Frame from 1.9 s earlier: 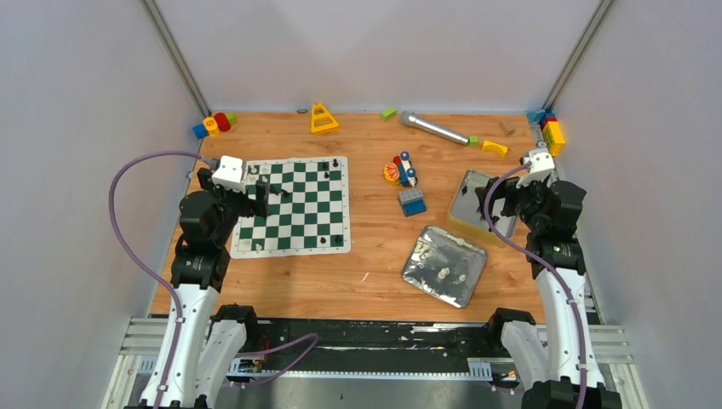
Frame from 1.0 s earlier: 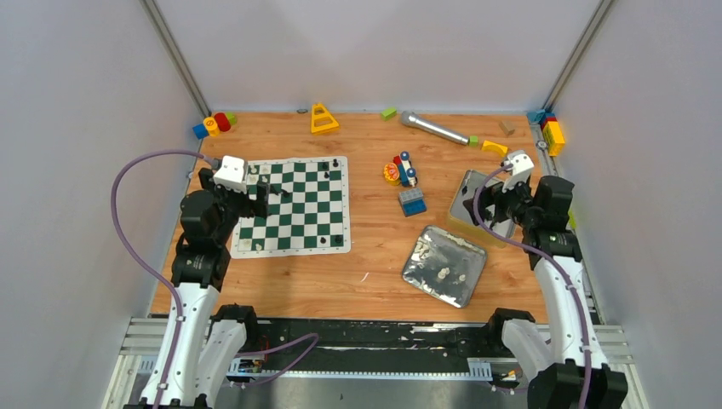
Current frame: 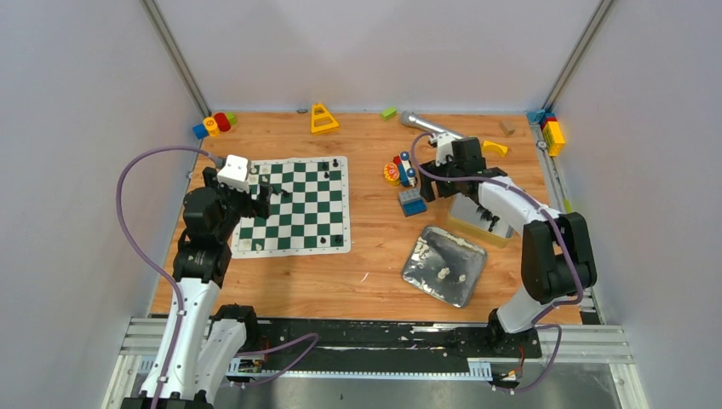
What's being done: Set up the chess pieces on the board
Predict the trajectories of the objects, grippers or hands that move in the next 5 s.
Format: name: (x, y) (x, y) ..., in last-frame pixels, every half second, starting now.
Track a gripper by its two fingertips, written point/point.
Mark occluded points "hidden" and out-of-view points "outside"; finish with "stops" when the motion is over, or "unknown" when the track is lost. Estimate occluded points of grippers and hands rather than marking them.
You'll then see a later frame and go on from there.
colourful toy car: (402, 171) (401, 169) (397, 158) stops
blue and grey toy block: (412, 201) (414, 198) (430, 182) (430, 182) (429, 175) (430, 166) (431, 157) hidden hidden hidden hidden
yellow metal tin with black pieces: (483, 208) (483, 208) (483, 208) (483, 208) (483, 208) (483, 208) (485, 208) (482, 207) (475, 205) (469, 203) (460, 199)
robot's right gripper: (421, 193)/(442, 185) (404, 204)/(424, 190) (426, 160)/(447, 148) (426, 167)/(448, 155) (429, 183)/(441, 175) (434, 150)/(446, 144) (446, 162)/(469, 156) (450, 185)/(466, 182) (443, 188)/(454, 186) (428, 181)/(438, 178) (413, 183)/(427, 179)

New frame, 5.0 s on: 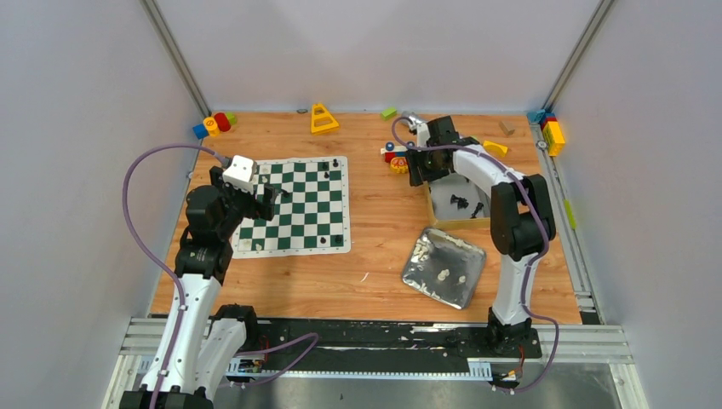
silver tin lid with white pieces: (443, 268) (443, 268) (443, 268) (443, 268) (443, 268) (453, 269) (463, 271) stops
robot's left gripper: (242, 179)/(275, 189) (243, 179)/(276, 190) (244, 181)/(276, 191) (257, 184)/(286, 198) (260, 185)/(288, 200) (260, 185)/(287, 203) (292, 192)/(312, 214) (290, 181)/(313, 198) (253, 177)/(282, 190) (240, 183)/(272, 195) (238, 182)/(270, 194)
robot's right gripper: (413, 184)/(428, 179) (426, 210)/(442, 204) (409, 217)/(423, 211) (420, 214)/(434, 203) (399, 257)/(405, 243) (406, 274)/(409, 264) (417, 270)/(421, 257) (376, 234)/(381, 224) (341, 209)/(344, 203) (336, 220)/(338, 216) (345, 224)/(347, 221)

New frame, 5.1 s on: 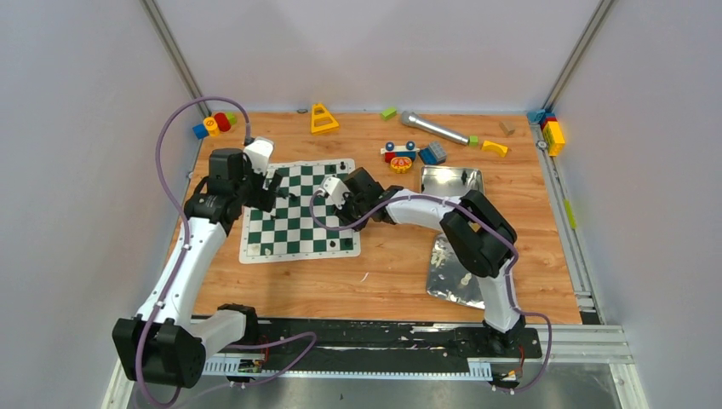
green and white chessboard: (301, 210) (322, 220) (336, 229) (340, 233) stops
black chess piece: (293, 197) (315, 208) (330, 216) (336, 218) (338, 220) (338, 220) (339, 219) (340, 218) (340, 218) hidden hidden
black chess piece: (282, 193) (302, 203) (318, 210) (323, 213) stops
white chess piece: hidden (292, 191) (309, 198) (315, 200) stops
robot's left gripper: (238, 182)/(270, 194) (238, 185)/(269, 198) (245, 192)/(274, 208) (245, 195)/(274, 211) (245, 194)/(274, 210) (247, 194)/(276, 211) (247, 194)/(276, 211) (250, 196)/(278, 213) (256, 190)/(285, 206) (254, 188)/(284, 202) (250, 188)/(281, 201)
robot's right gripper: (347, 225)/(349, 222) (367, 237)/(369, 235) (384, 253)/(387, 250) (389, 259)/(391, 256) (393, 262)/(395, 259) (399, 261)/(402, 258) (402, 255)/(404, 253) (395, 247)/(402, 237) (358, 222)/(366, 208) (341, 223)/(347, 211) (336, 222)/(339, 213)

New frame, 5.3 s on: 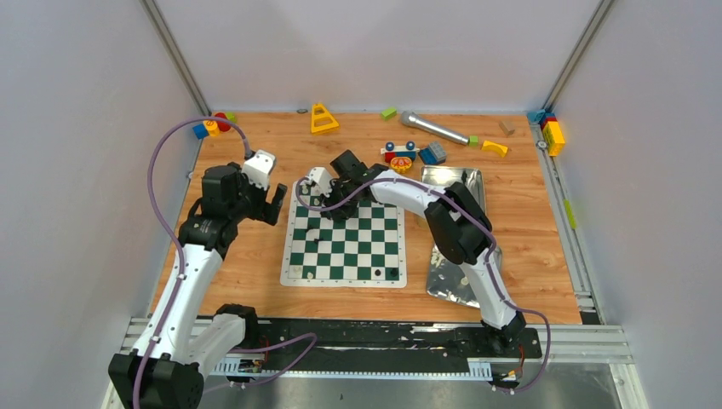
robot's left gripper: (250, 189)/(280, 202) (251, 189)/(281, 203) (256, 193)/(285, 207) (256, 193)/(285, 208) (256, 193)/(285, 208) (256, 193)/(284, 208) (256, 193)/(285, 208) (260, 201)/(286, 218) (249, 203)/(278, 217) (236, 203)/(267, 214) (236, 203)/(267, 213)
robot's right gripper: (336, 218)/(336, 216) (355, 201)/(356, 199) (380, 193)/(382, 191) (388, 197)/(389, 196) (388, 200)/(390, 198) (387, 199)/(389, 198) (386, 202)/(391, 198) (381, 194)/(394, 181) (331, 210)/(340, 194) (329, 222)/(334, 213) (327, 223)/(330, 216)

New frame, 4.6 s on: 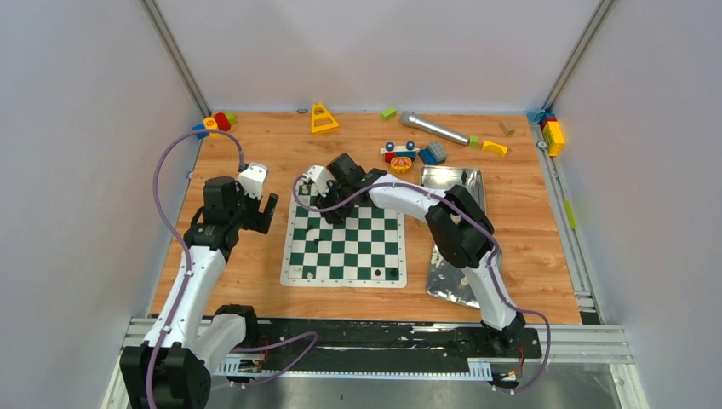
robot's left gripper: (236, 203)/(267, 214) (236, 203)/(267, 213) (241, 201)/(271, 213) (273, 196)/(295, 217) (272, 174)/(296, 189) (297, 169)/(314, 181) (313, 169)/(327, 180) (322, 178)/(331, 189) (323, 181)/(328, 186) (325, 182)/(327, 184) (330, 183)/(332, 186)
robot's right gripper: (329, 222)/(334, 213) (326, 222)/(330, 215) (329, 217)/(329, 216) (342, 202)/(343, 202) (351, 203)/(355, 196) (375, 200)/(381, 192) (383, 202)/(388, 196) (389, 198)/(394, 193) (388, 199)/(391, 195) (387, 201)/(390, 197) (375, 197)/(380, 194)

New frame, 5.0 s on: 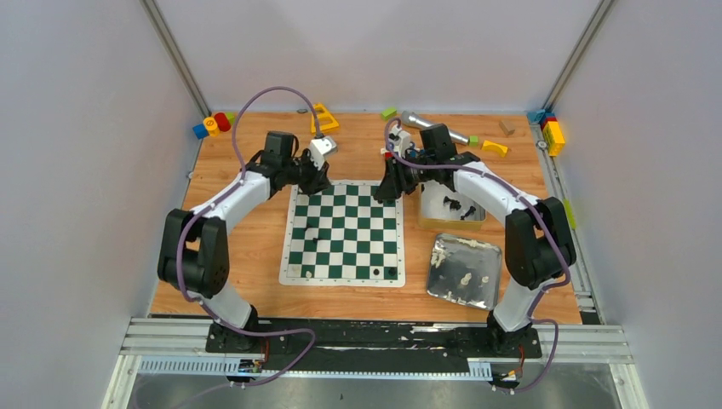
robot's left gripper: (330, 183)/(332, 186) (346, 199)/(347, 202) (345, 200)/(347, 203) (345, 202)/(346, 205) (345, 203)/(346, 206) (339, 198)/(344, 208) (269, 189)/(292, 206) (214, 208)/(244, 213) (204, 210)/(234, 211) stops
robot's right gripper: (374, 197)/(380, 194) (353, 197)/(358, 195) (347, 201)/(348, 200) (346, 200)/(347, 199) (344, 201)/(346, 201) (345, 197)/(345, 197) (332, 179)/(333, 178) (307, 229)/(307, 227) (312, 245)/(313, 244) (311, 251)/(311, 249) (312, 254)/(312, 253)

